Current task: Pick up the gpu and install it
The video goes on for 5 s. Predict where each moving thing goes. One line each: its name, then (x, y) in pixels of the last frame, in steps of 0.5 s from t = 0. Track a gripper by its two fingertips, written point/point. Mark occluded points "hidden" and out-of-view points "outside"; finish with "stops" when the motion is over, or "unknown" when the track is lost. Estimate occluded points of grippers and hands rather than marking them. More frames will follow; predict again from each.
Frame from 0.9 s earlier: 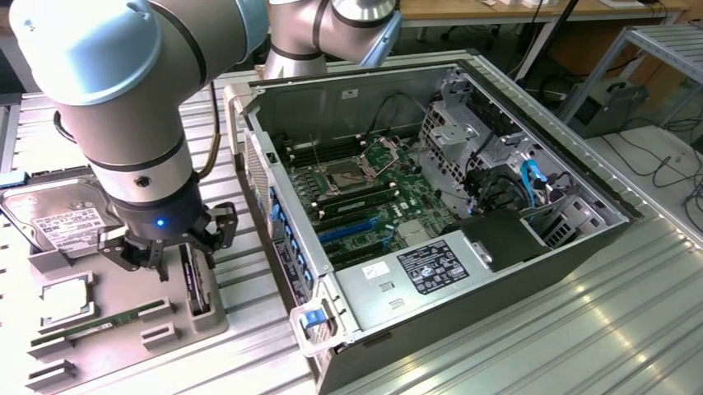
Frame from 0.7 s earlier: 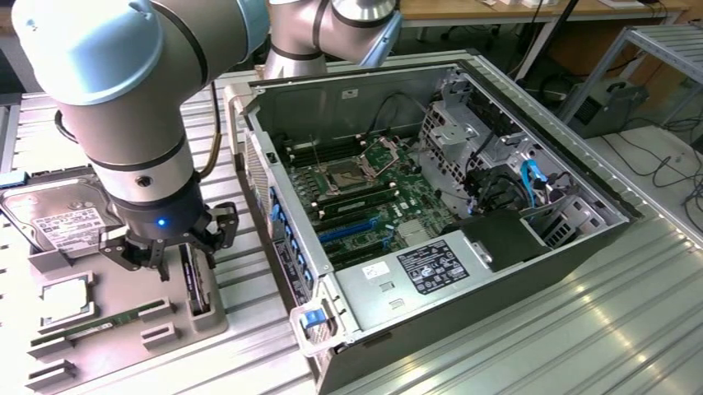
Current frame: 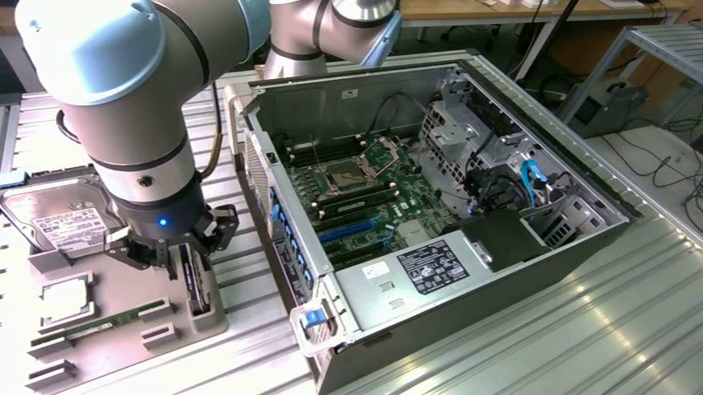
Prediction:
graphics card: (194, 276) (194, 276) (194, 276) (194, 276) (194, 275) (194, 275) (193, 274) (191, 269) (188, 264) (185, 259) (183, 254)
gripper: (205, 266)/(176, 273) (206, 266)/(177, 273) (199, 268)/(185, 272) (200, 269)/(185, 272) (200, 269)/(185, 272) (200, 268)/(185, 272) (199, 265)/(184, 269) (197, 260)/(182, 264) (195, 254)/(180, 258) (193, 250)/(178, 254) (192, 245)/(176, 249)

